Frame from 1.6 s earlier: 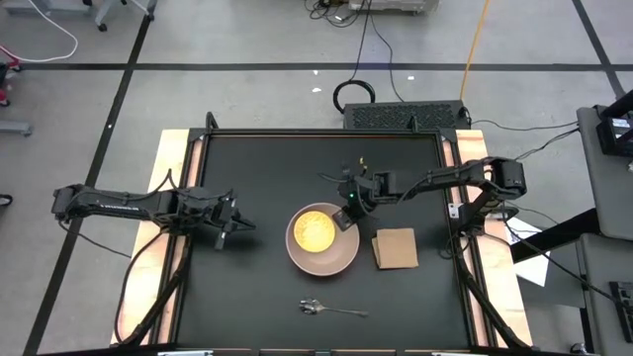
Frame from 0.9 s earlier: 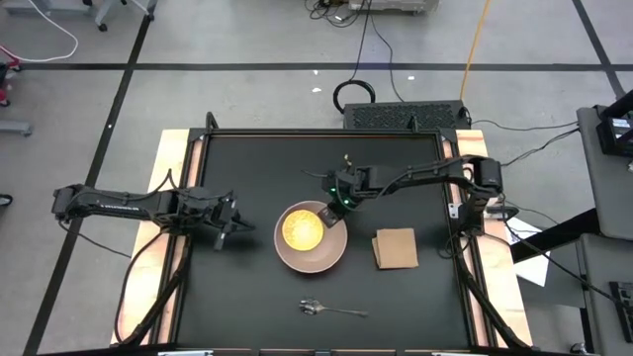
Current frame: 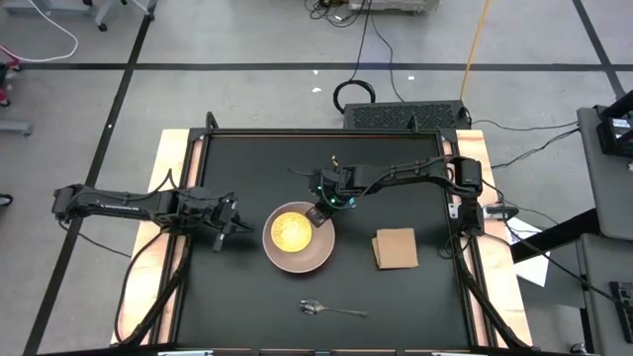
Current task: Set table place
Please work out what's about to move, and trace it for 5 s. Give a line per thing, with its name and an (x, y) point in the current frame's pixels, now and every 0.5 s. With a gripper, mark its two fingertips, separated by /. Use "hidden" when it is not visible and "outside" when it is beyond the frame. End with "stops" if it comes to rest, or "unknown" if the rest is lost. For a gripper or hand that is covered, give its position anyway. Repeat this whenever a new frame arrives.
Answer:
left gripper: (254, 231)/(254, 229) (254, 232)/(254, 230) (254, 232)/(254, 230) (254, 232)/(254, 230) (254, 232)/(254, 230) (254, 232)/(254, 230) (254, 232)/(254, 230) (254, 232)/(254, 230) (257, 225)/(257, 223) (251, 212)/(251, 210) (243, 205)/(243, 204)
right gripper: (322, 216)/(319, 219) (325, 218)/(322, 221) (327, 220)/(324, 223) (328, 221)/(325, 224) (328, 221)/(325, 224) (329, 220)/(324, 224) (332, 217)/(323, 226) (333, 212)/(325, 222) (342, 195)/(334, 204) (351, 186)/(341, 192) (350, 177)/(342, 182)

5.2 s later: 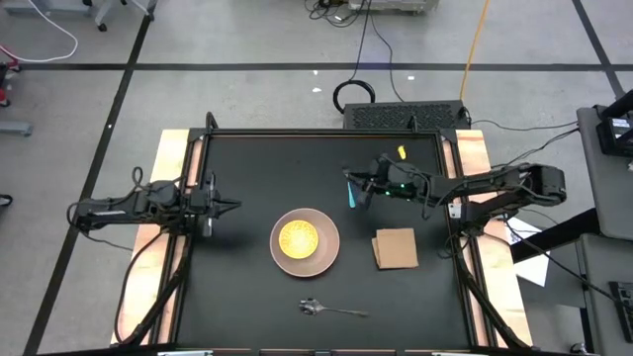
right gripper: (347, 171)/(342, 176) (344, 166)/(341, 171) (346, 165)/(342, 170) (357, 175)/(350, 179) (360, 183)/(350, 186) (355, 186)/(343, 189) (355, 187)/(343, 190) (354, 187)/(346, 189) (352, 187)/(349, 188) (350, 184)/(347, 185) (347, 180)/(344, 181)

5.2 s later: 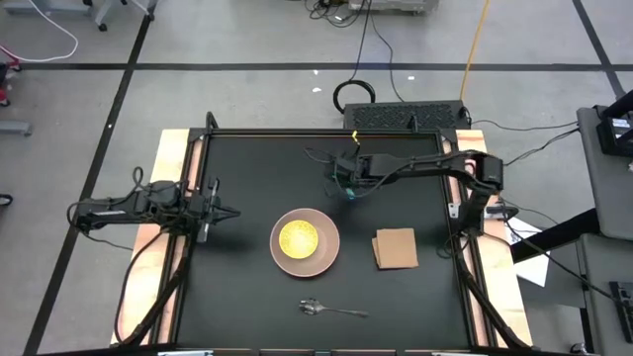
fork with blue handle: (344, 178) (345, 181) (346, 183) (349, 197) (352, 213) (353, 224) (341, 216) (355, 210) (374, 207) (383, 216) (381, 222)
right gripper: (346, 179)/(343, 180) (347, 182)/(344, 183) (348, 184)/(345, 185) (351, 198)/(348, 199) (354, 214)/(351, 215) (355, 225)/(352, 226) (343, 216)/(341, 218) (357, 210)/(355, 212) (375, 208)/(373, 210) (382, 220)/(381, 222) (380, 225)/(379, 227)

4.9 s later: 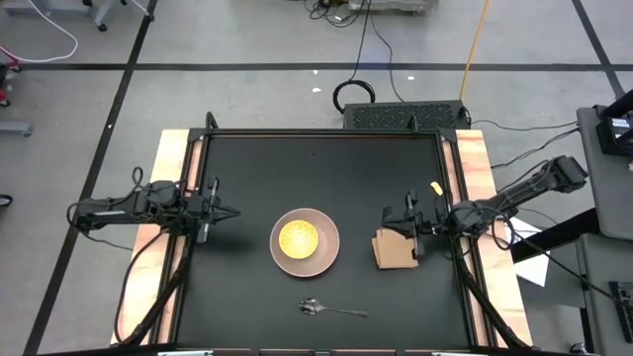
fork with blue handle: (384, 216) (371, 245) (359, 247) (356, 240) (354, 232) (354, 237) (355, 248) (351, 244) stops
right gripper: (383, 220)/(382, 222) (370, 247)/(369, 249) (359, 247)/(357, 249) (356, 240)/(354, 242) (355, 232)/(353, 234) (356, 238)/(353, 239) (357, 249)/(354, 250) (353, 245)/(350, 246) stops

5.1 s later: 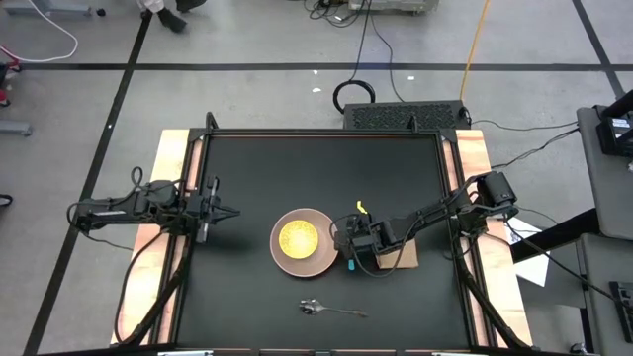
left gripper: (240, 214)/(240, 212) (240, 213)/(240, 211) (240, 214)/(240, 212) (240, 214)/(240, 212) (242, 211)/(242, 209) (242, 205)/(242, 203) (241, 199)/(241, 197) (240, 196)/(240, 194) (241, 196)/(241, 194) (251, 203)/(251, 201) (255, 200)/(255, 198)
right gripper: (351, 244)/(348, 245) (351, 244)/(347, 245) (354, 244)/(343, 245) (358, 239)/(347, 241) (361, 237)/(352, 240) (367, 241)/(360, 246) (387, 230)/(385, 236) (400, 221)/(399, 226) (408, 220)/(407, 224) (410, 223)/(410, 226) (407, 220)/(407, 222)

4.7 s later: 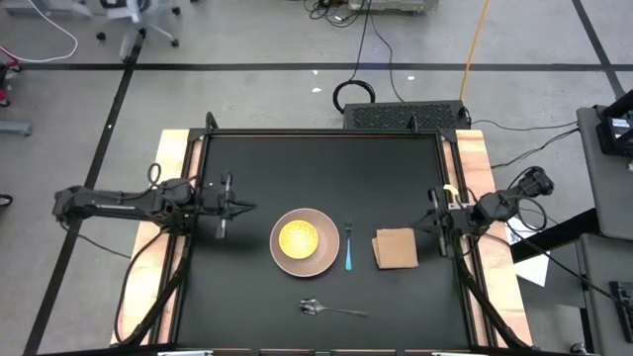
left gripper: (257, 207)/(257, 205) (254, 196)/(253, 194) (255, 211)/(255, 209) (265, 237)/(265, 235) (284, 258)/(284, 256) (295, 274)/(297, 270) (305, 289)/(309, 282) (315, 305)/(320, 294) (318, 309)/(324, 298) stops
right gripper: (409, 225)/(409, 228) (405, 216)/(405, 219) (404, 215)/(404, 217) (402, 215)/(402, 217) (399, 214)/(399, 216) (399, 216)/(399, 218) (400, 219)/(400, 221) stops

